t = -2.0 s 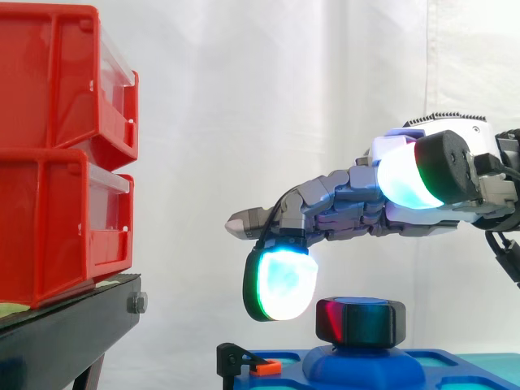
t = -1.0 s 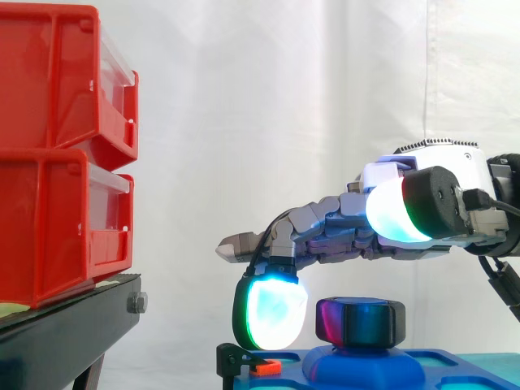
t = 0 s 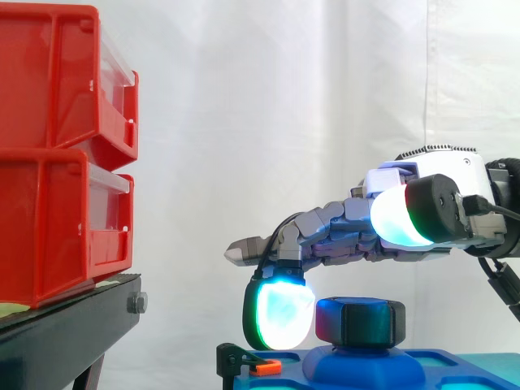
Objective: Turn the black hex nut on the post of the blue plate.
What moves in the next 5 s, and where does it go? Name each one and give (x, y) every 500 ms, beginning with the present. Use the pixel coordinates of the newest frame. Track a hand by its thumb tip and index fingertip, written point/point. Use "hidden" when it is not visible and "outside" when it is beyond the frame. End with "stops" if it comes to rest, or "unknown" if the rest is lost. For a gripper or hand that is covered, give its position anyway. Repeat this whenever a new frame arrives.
robot hand with glowing fingertips: (373, 216)/(288, 344) (375, 216)/(294, 341) (372, 202)/(296, 325) (373, 208)/(302, 328) (375, 211)/(307, 330) (377, 203)/(304, 331) (379, 196)/(301, 332) (381, 192)/(298, 334) (380, 197)/(300, 334) (378, 200)/(301, 331) (377, 204)/(303, 329)

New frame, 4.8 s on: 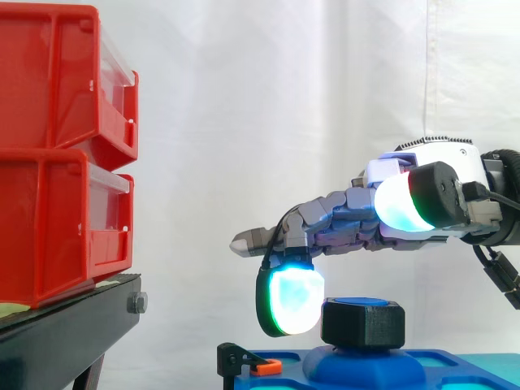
robot hand with glowing fingertips: (376, 202)/(301, 329) (378, 206)/(304, 329) (380, 208)/(308, 328) (376, 189)/(303, 309) (366, 153)/(289, 277) (372, 164)/(290, 295) (378, 175)/(291, 314) (380, 183)/(292, 320) (378, 186)/(293, 319) (375, 196)/(296, 321) (372, 208)/(298, 324)

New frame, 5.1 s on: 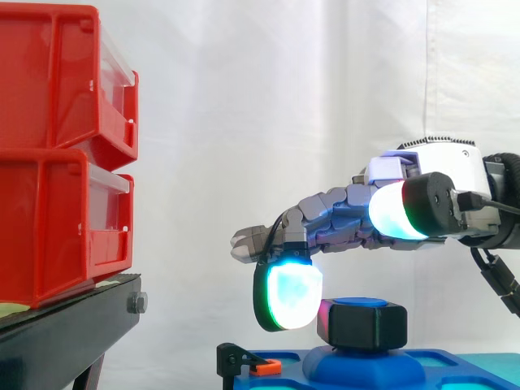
robot hand with glowing fingertips: (371, 210)/(299, 324) (375, 236)/(300, 312) (377, 224)/(298, 307) (379, 213)/(295, 310) (379, 203)/(289, 327) (377, 214)/(288, 336) (378, 222)/(294, 341) (378, 223)/(300, 337) (381, 225)/(306, 332) (378, 208)/(301, 315) (381, 194)/(293, 315)

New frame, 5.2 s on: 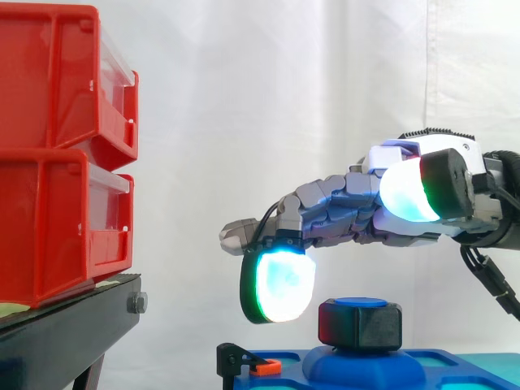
robot hand with glowing fingertips: (382, 189)/(289, 317) (390, 205)/(293, 346) (398, 227)/(303, 365) (392, 226)/(301, 356) (386, 226)/(300, 347) (384, 228)/(302, 342) (384, 229)/(304, 340) (380, 219)/(301, 329) (373, 198)/(294, 308) (374, 184)/(288, 302) (377, 194)/(286, 318)

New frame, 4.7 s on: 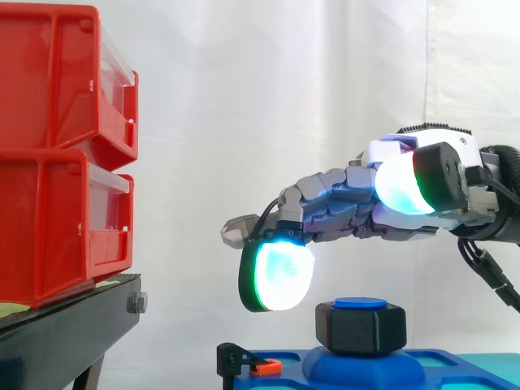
robot hand with glowing fingertips: (377, 183)/(287, 305) (377, 202)/(285, 326) (385, 230)/(298, 349) (380, 217)/(294, 334) (379, 219)/(297, 329) (381, 222)/(301, 330) (383, 223)/(305, 329) (371, 188)/(292, 293) (372, 182)/(285, 299) (374, 177)/(278, 304) (374, 181)/(279, 311)

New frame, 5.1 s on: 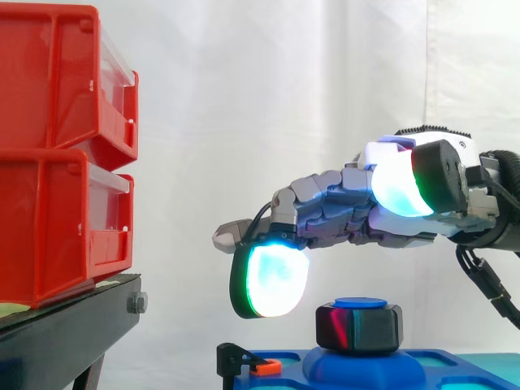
robot hand with glowing fingertips: (374, 183)/(279, 312) (375, 197)/(287, 324) (375, 198)/(287, 325) (375, 206)/(289, 325) (375, 215)/(291, 324) (379, 225)/(293, 332) (382, 235)/(296, 340) (381, 241)/(298, 338) (380, 248)/(301, 336) (376, 242)/(299, 323) (363, 197)/(284, 280)

